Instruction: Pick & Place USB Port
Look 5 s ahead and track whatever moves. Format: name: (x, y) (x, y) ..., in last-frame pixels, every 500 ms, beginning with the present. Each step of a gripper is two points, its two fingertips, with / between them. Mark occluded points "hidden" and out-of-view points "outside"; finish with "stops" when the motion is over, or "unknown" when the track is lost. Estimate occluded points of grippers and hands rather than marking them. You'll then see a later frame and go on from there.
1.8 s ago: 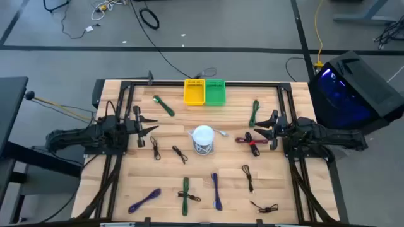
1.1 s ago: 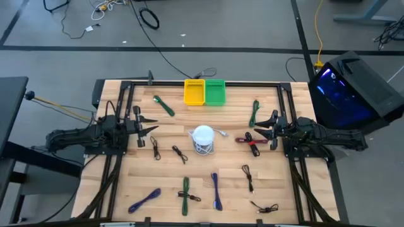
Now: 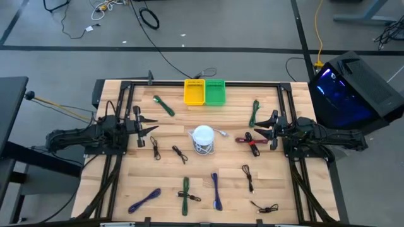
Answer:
green bundled cable: (254, 113) (254, 113) (254, 113) (254, 113) (254, 113) (254, 113) (254, 113) (252, 113) (240, 102) (227, 86) (223, 84)
robot's right gripper: (254, 129)/(254, 124) (254, 129)/(254, 124) (264, 113)/(264, 108) (271, 90)/(276, 88) (250, 104)/(255, 100) (247, 114)/(251, 112) (251, 117)/(258, 115) (248, 119)/(254, 117) (241, 110)/(241, 110) (226, 88)/(227, 88) (221, 90)/(221, 90)

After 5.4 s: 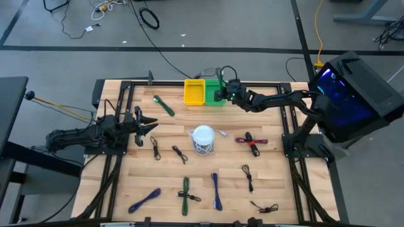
green bundled cable: (220, 81) (219, 79) (216, 80) (212, 88) stops
black cable with red tie: (252, 144) (252, 144) (252, 144) (252, 144) (252, 144) (252, 144) (252, 144) (252, 144) (252, 143) (252, 143) (237, 133)
robot's right gripper: (221, 88)/(222, 88) (220, 87)/(220, 87) (218, 86)/(218, 86) (214, 85)/(219, 84) (212, 107)/(214, 104) (235, 143)/(236, 140) (249, 152)/(251, 150) (251, 146)/(253, 143) (247, 146)/(253, 139) (251, 143)/(252, 142) (236, 130)/(236, 129)

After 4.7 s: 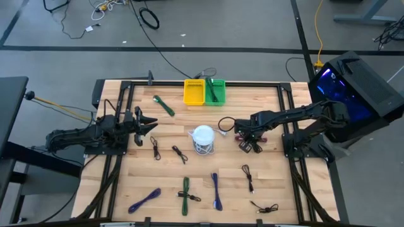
black cable with red tie: (252, 143) (226, 127) (200, 111) (199, 110) (199, 110) (199, 109) (197, 103) (188, 86) (189, 86) (192, 89) (195, 92)
robot's left gripper: (158, 120)/(158, 124) (155, 116)/(155, 120) (160, 116)/(160, 120) (184, 110)/(185, 120) (201, 108)/(202, 119) (203, 111)/(203, 113) (200, 104)/(201, 105) (186, 84)/(187, 85) (192, 90)/(193, 90) (194, 89)/(195, 89) (190, 86)/(197, 88)
robot's right gripper: (250, 141)/(250, 140) (223, 120)/(223, 119) (199, 111)/(199, 110) (198, 110)/(198, 109) (198, 111)/(198, 109) (198, 112)/(198, 110) (200, 110)/(201, 105) (211, 108)/(213, 103) (208, 116)/(209, 111) stops

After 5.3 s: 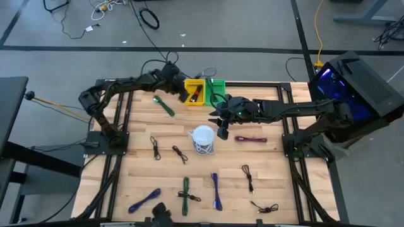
green bundled cable: (164, 105) (164, 105) (164, 105) (160, 106) (155, 107) (166, 104) (182, 102) (192, 107) (200, 108) (201, 108) (207, 92)
robot's left gripper: (184, 89)/(189, 95) (168, 99)/(166, 109) (170, 104)/(167, 113) (169, 107)/(165, 115) (163, 111)/(163, 111) (176, 101)/(176, 101) (182, 97)/(182, 97) (195, 106)/(194, 106) (201, 105)/(201, 106) (199, 100)/(198, 104) (189, 110)/(189, 113)
robot's right gripper: (209, 120)/(210, 115) (208, 119)/(210, 114) (209, 119)/(210, 115) (209, 120)/(210, 115) (209, 118)/(210, 113) (208, 117)/(210, 113) (198, 111)/(200, 106) (195, 111)/(198, 101) (197, 108)/(197, 106) (198, 108)/(198, 108) (207, 91)/(207, 90)

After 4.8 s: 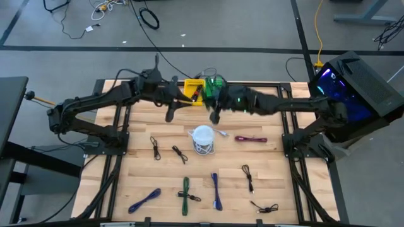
green bundled cable: (205, 98) (210, 83) (212, 83) (214, 84) (214, 85) (214, 87) stops
robot's left gripper: (193, 102)/(192, 105) (188, 120)/(187, 122) (185, 125)/(184, 127) (185, 125)/(184, 128) (185, 125)/(185, 128) (185, 125)/(185, 128) (184, 125)/(183, 128) (179, 128)/(178, 130) stops
robot's right gripper: (202, 100)/(202, 99) (209, 87)/(209, 87) (211, 87)/(212, 87) (215, 86)/(215, 85) (215, 87)/(215, 87) (215, 87)/(218, 85) (208, 100)/(210, 97) (223, 124)/(224, 121) (239, 137)/(241, 133) (250, 142)/(253, 135) (250, 140)/(251, 139)

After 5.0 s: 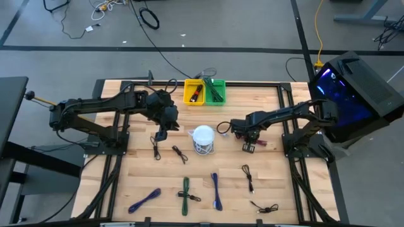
maroon bundled cable: (251, 139) (237, 118) (217, 97) (215, 84) (218, 79) (217, 81) (216, 83) (215, 87) stops
robot's left gripper: (179, 127)/(179, 130) (179, 127)/(179, 130) (180, 127)/(180, 130) (180, 127)/(180, 130) (180, 127)/(180, 129) (182, 126)/(181, 129) (182, 126)/(181, 129) (182, 126)/(181, 129) (182, 126)/(181, 129) (180, 125)/(180, 127) (169, 130)/(169, 133)
robot's right gripper: (250, 140)/(251, 139) (234, 118)/(234, 118) (212, 93)/(213, 93) (214, 85)/(214, 84) (216, 80)/(217, 80) (216, 81)/(216, 81) (217, 84)/(217, 84) (215, 85)/(218, 84) (214, 85)/(218, 83) (209, 102)/(210, 99) (216, 132)/(216, 128)

